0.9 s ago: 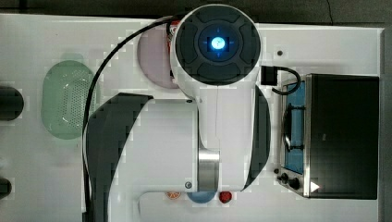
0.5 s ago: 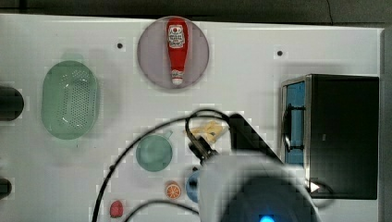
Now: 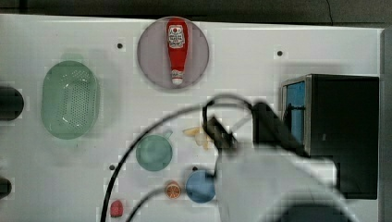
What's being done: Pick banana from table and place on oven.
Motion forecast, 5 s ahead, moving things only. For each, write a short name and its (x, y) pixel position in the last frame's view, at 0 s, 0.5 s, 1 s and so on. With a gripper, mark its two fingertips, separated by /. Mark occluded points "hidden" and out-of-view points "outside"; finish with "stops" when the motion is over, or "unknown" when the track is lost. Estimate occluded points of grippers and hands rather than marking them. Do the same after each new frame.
peeled toy banana: (205, 134) (205, 134) (205, 134) (206, 136) (206, 137) (206, 134) (208, 135) (250, 133) (310, 135) hidden hidden
gripper: (246, 168)/(217, 131) (218, 138)/(198, 113) (217, 144)/(201, 123) (219, 144)/(204, 125) (211, 138)/(202, 128) (208, 131)/(200, 122) (216, 135)/(207, 125) (259, 126)/(248, 110) (342, 139)/(333, 126) (356, 156)/(344, 146) (371, 145)/(341, 126)

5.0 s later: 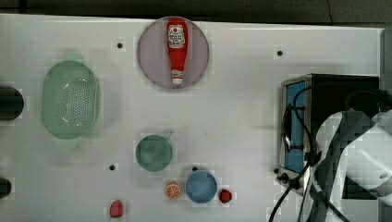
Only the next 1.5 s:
gripper: (370, 147)/(342, 128) (357, 145)/(324, 126) (285, 128)/(252, 99) (207, 133)/(174, 104)

